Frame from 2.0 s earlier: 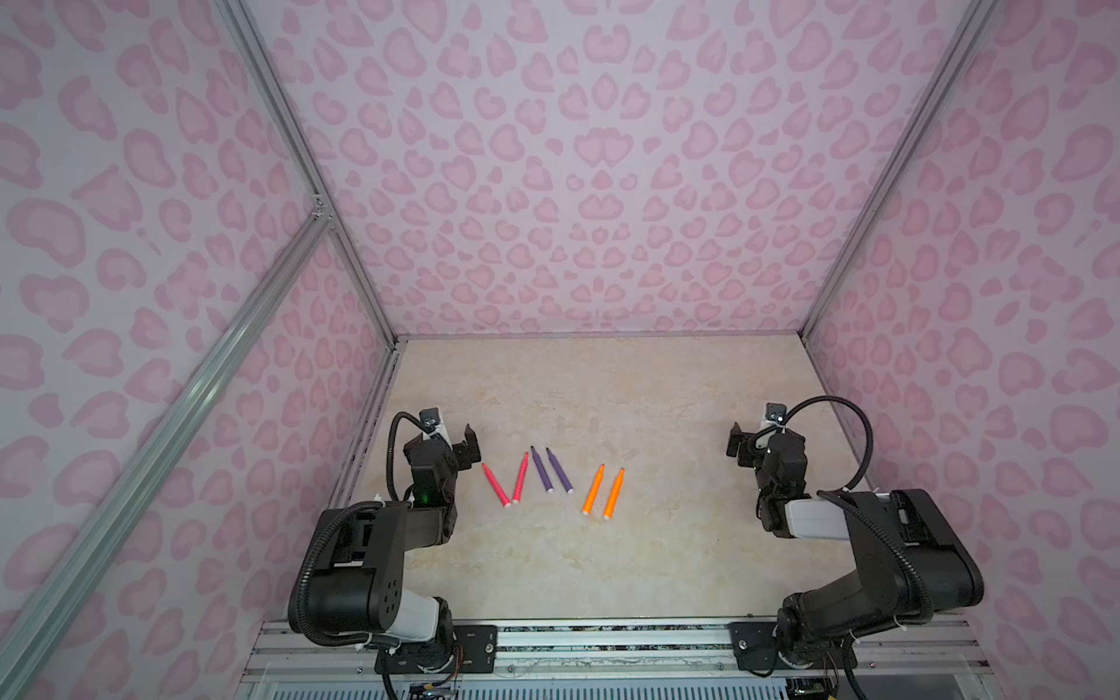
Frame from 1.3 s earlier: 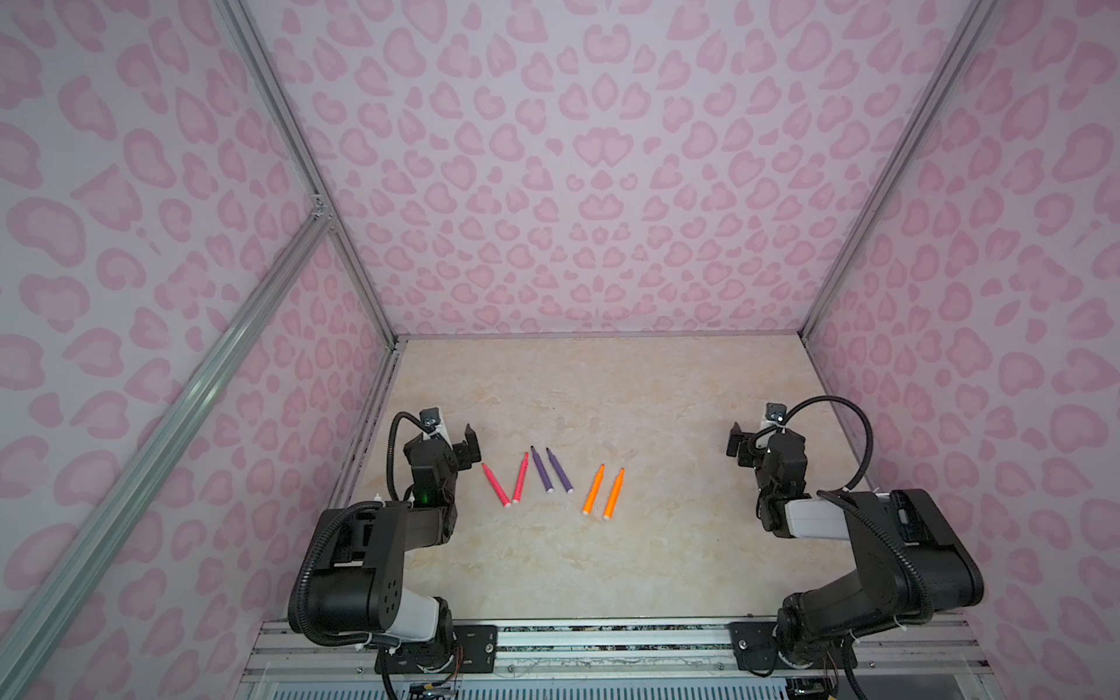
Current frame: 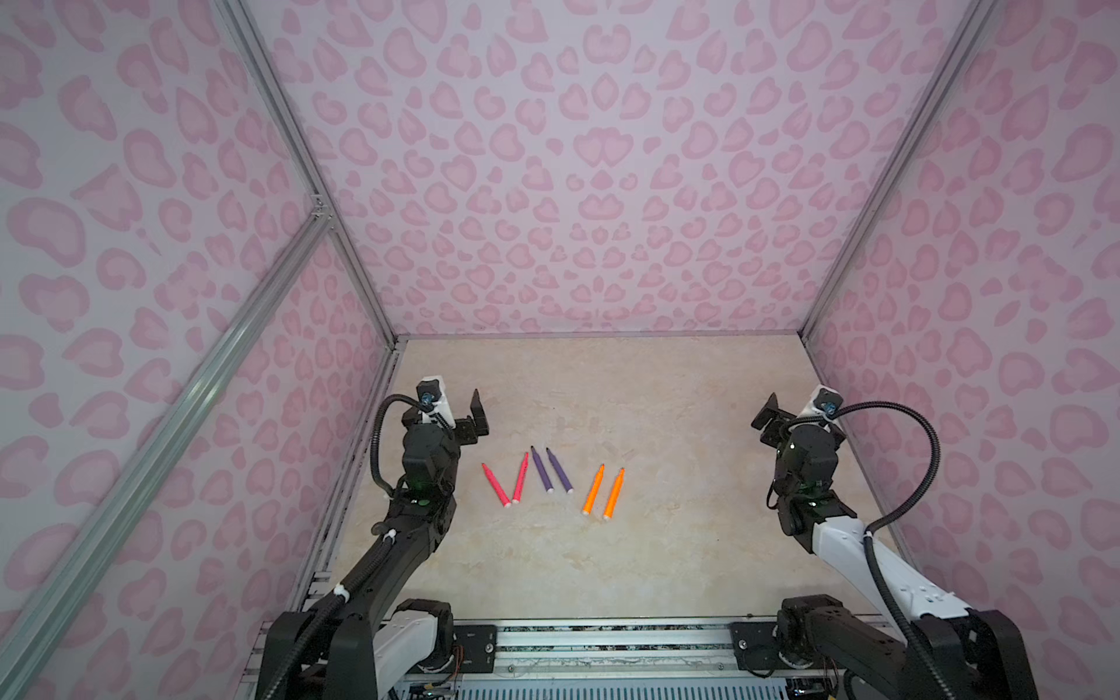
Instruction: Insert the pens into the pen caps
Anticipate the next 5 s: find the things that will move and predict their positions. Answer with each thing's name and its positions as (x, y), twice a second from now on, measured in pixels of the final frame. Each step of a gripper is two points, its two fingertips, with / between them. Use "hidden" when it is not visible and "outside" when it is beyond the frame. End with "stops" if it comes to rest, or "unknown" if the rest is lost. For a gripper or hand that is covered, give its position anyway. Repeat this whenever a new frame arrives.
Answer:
robot's left gripper: (431, 397)/(477, 393) (435, 388)/(476, 381) (520, 440)/(551, 435) (579, 467)/(606, 476) (601, 487)/(622, 497) (600, 488)/(619, 499) (603, 491)/(620, 499) (606, 491)/(619, 498) (604, 493)/(616, 500) (609, 495)/(612, 497) (612, 489)/(616, 491)
robot's right gripper: (772, 398)/(821, 417) (785, 412)/(824, 438) (769, 405)/(801, 427) (720, 414)/(757, 432) (709, 421)/(741, 433) (710, 422)/(743, 433) (713, 421)/(745, 433) (714, 421)/(747, 433) (714, 421)/(747, 433) (712, 426)/(745, 438) (641, 445)/(665, 455)

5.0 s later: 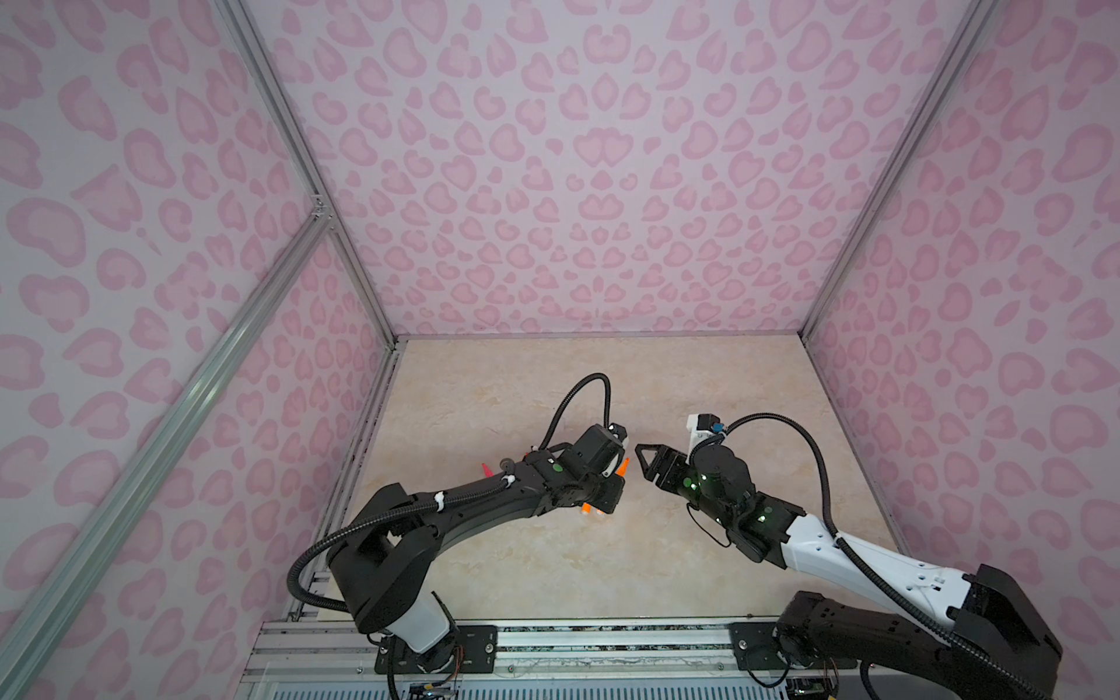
orange pen: (618, 480) (619, 478) (619, 476) (619, 476) (619, 474) (598, 464) (546, 453) stops
robot's left gripper: (613, 488)/(617, 490) (616, 479)/(620, 481) (619, 478)/(622, 481) (620, 479)/(624, 481) (619, 479)/(626, 483) (608, 470)/(612, 472) (547, 454)/(552, 453) stops
robot's right gripper: (639, 446)/(662, 456) (632, 445)/(650, 456) (617, 450)/(630, 456) (622, 454)/(625, 455) (619, 456)/(622, 457) (618, 448)/(632, 454) (645, 428)/(664, 437) (630, 436)/(649, 439) (627, 447)/(646, 451) (624, 451)/(641, 455) (617, 451)/(632, 454)

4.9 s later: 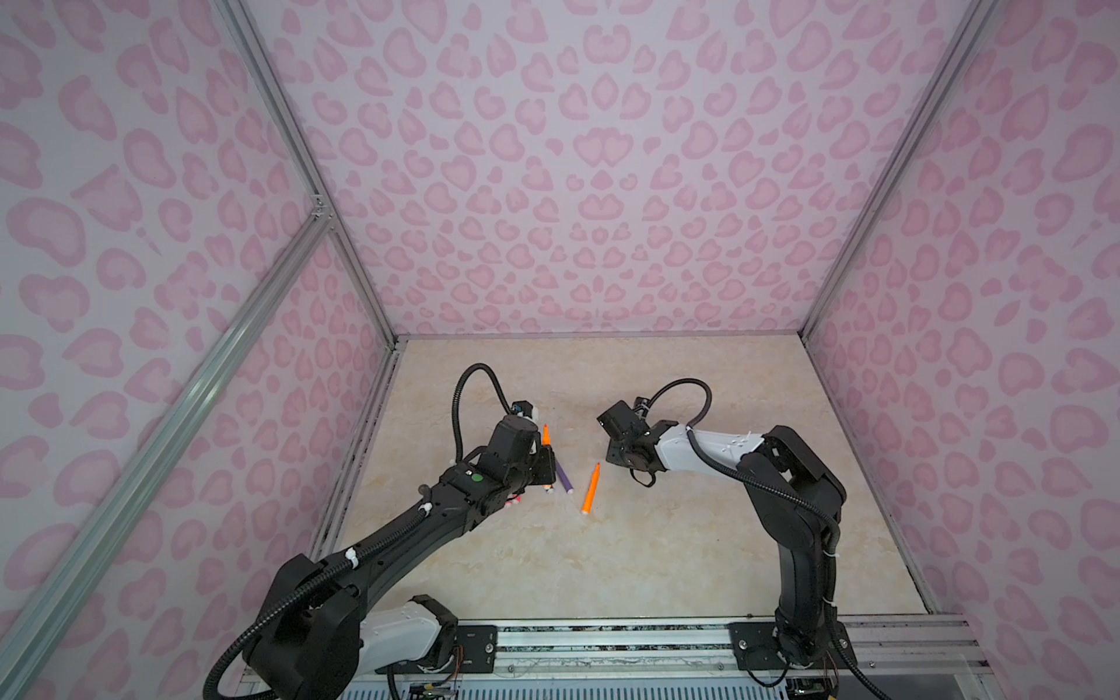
orange pen: (546, 453) (546, 453) (546, 453) (546, 453) (546, 453) (546, 453) (553, 455) (628, 499) (641, 506) stops
robot's left gripper: (548, 456)/(552, 456) (547, 456)/(552, 455) (547, 455)/(552, 455) (547, 455)/(552, 455) (547, 455)/(552, 455) (547, 455)/(552, 455) (555, 458)/(560, 458) (632, 496)/(635, 499) (647, 507)/(650, 511) (645, 504)/(649, 507) (641, 498)/(645, 501)
robot's right gripper: (618, 451)/(633, 454) (622, 452)/(635, 454) (626, 450)/(637, 452) (623, 452)/(635, 453) (624, 452)/(633, 453) (625, 450)/(632, 451) (630, 453)/(635, 454) (671, 431)/(676, 433) (684, 433)/(688, 435) (659, 442)/(663, 443) (649, 446)/(653, 446)

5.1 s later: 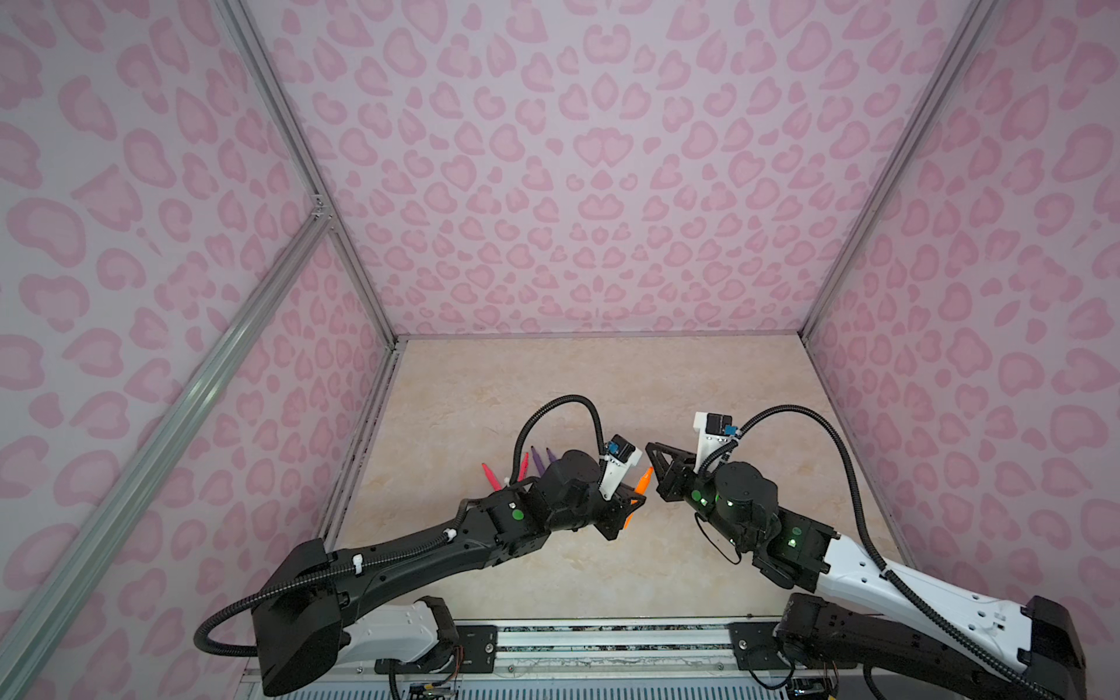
orange pen: (637, 497) (631, 494) (621, 492) (613, 494) (602, 495) (600, 497) (601, 491) stops
robot's left gripper: (640, 496)/(644, 499) (634, 492)/(638, 496) (623, 488)/(627, 491) (615, 486)/(619, 489) (607, 488)/(610, 491) (607, 489)/(609, 492) (605, 477)/(608, 479) (603, 465)/(606, 468) (608, 470)/(612, 473) stops
robot's right gripper: (648, 446)/(652, 446) (640, 450)/(644, 450) (630, 454)/(634, 455) (619, 454)/(624, 454) (609, 456)/(612, 456) (605, 455)/(608, 454) (593, 474)/(593, 472) (616, 441)/(635, 435) (601, 427)/(624, 424) (596, 427)/(608, 425) (600, 429)/(602, 428)

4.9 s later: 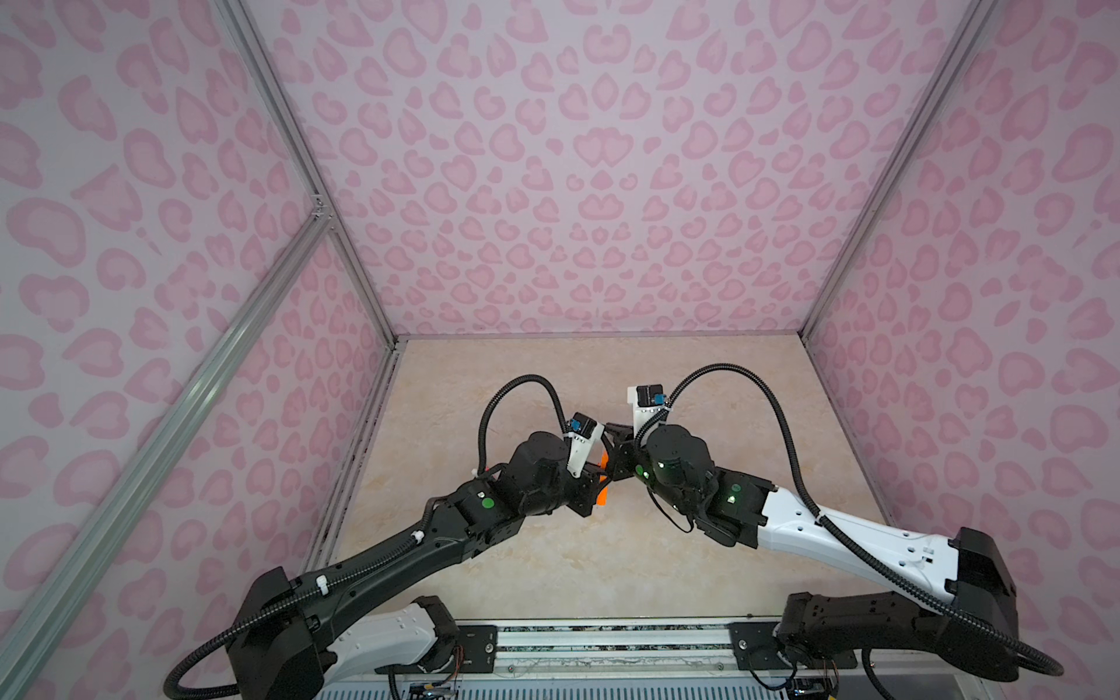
orange pen: (604, 480) (602, 494) (607, 499) (597, 497) (583, 512) (579, 521) (578, 480) (591, 464) (628, 469) (665, 474) (671, 477)
robot's left gripper: (608, 473)/(612, 476) (606, 486)/(609, 488) (612, 493)/(615, 496) (600, 489)/(604, 492) (585, 499)/(589, 501) (579, 510)/(583, 512) (582, 481)/(586, 483) (582, 454)/(587, 454) (643, 451)/(648, 451) (666, 472)/(670, 471) (666, 472)/(687, 473)
robot's right gripper: (599, 428)/(603, 428) (598, 443)/(602, 442) (602, 448)/(604, 447) (592, 450)/(596, 449) (585, 464)/(589, 463) (581, 478)/(585, 478) (593, 473)/(611, 473) (692, 409)/(723, 421) (734, 416)/(767, 432) (725, 416)/(758, 430) (715, 414)/(754, 430)

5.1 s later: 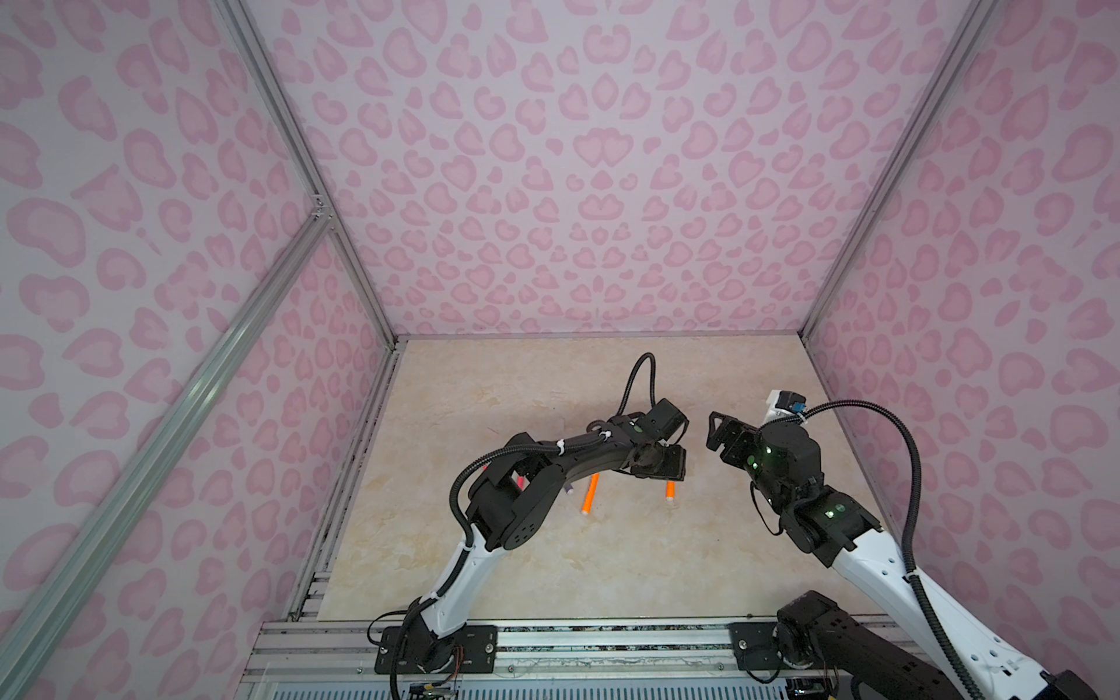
robot's left gripper: (662, 472)/(686, 473) (604, 454)/(631, 465) (564, 484)/(587, 494) (589, 486)/(611, 497) (588, 487)/(605, 495) (592, 487)/(598, 489) (594, 491)/(597, 492) (591, 479)/(595, 480) (593, 476)/(596, 478) (597, 479)/(600, 480) (596, 480)/(604, 484)
robot's right gripper: (713, 414)/(752, 431) (703, 417)/(738, 428) (671, 420)/(705, 424) (672, 419)/(707, 424) (680, 419)/(715, 424) (688, 420)/(724, 425) (667, 443)/(697, 450) (612, 449)/(637, 455) (593, 456)/(613, 460) (594, 457)/(599, 458) (592, 460)/(595, 460)

